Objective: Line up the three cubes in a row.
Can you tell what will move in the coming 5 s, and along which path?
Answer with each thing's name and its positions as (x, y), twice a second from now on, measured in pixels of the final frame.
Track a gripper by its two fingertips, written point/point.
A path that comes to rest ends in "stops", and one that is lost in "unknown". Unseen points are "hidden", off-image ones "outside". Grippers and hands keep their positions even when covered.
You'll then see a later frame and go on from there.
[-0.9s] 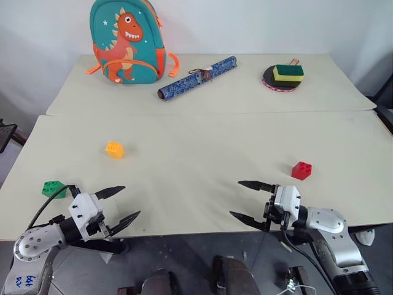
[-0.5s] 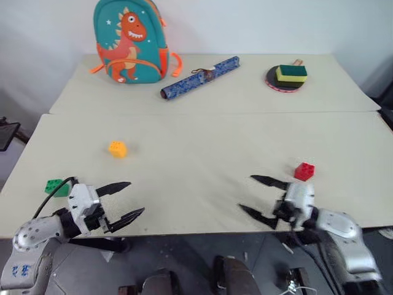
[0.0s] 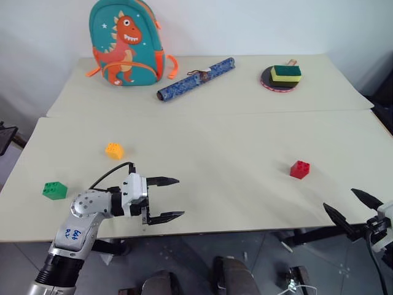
red toy brick: (300, 170) (301, 170) (281, 171) (231, 173) (217, 175) (217, 176) (217, 176) (216, 176) (219, 176) (217, 176) (214, 176)
green toy brick: (55, 191) (56, 190) (56, 190) (55, 191) (50, 194) (50, 193) (50, 193) (67, 193) (165, 181) (182, 181) (177, 181)
yellow toy brick: (114, 151) (116, 151) (116, 151) (114, 151) (110, 152) (111, 152) (111, 152) (110, 153) (114, 152) (112, 152) (107, 154)
left gripper: (180, 181)/(185, 212) (176, 187)/(181, 217) (170, 188)/(177, 218) (164, 189)/(173, 219) (144, 190)/(159, 216) (46, 224)/(78, 221) (27, 212)/(61, 203) (56, 193)/(81, 188) (161, 175)/(168, 189) (182, 172)/(185, 187) (155, 167)/(160, 193)
right gripper: (351, 189)/(323, 203) (319, 167)/(303, 185) (283, 159)/(277, 176) (229, 163)/(228, 178) (214, 161)/(217, 185) (226, 159)/(227, 190) (224, 160)/(226, 194) (226, 165)/(226, 199) (257, 164)/(251, 194) (262, 169)/(254, 199) (250, 162)/(244, 194)

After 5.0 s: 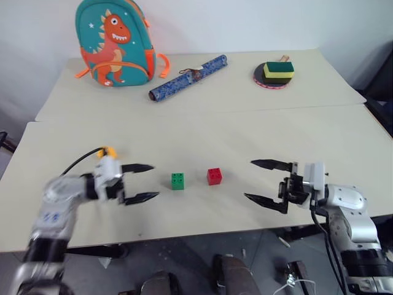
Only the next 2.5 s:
yellow toy brick: (107, 154) (115, 151) (112, 153) (115, 156) (146, 177) (150, 180)
left gripper: (155, 167)/(160, 193) (75, 191)/(100, 197) (94, 160)/(117, 163) (109, 150)/(125, 155) (148, 169)/(152, 182) (153, 171)/(156, 186)
right gripper: (250, 162)/(244, 194) (236, 158)/(231, 191) (238, 150)/(232, 184) (242, 154)/(234, 186) (249, 157)/(239, 189) (250, 158)/(241, 190)

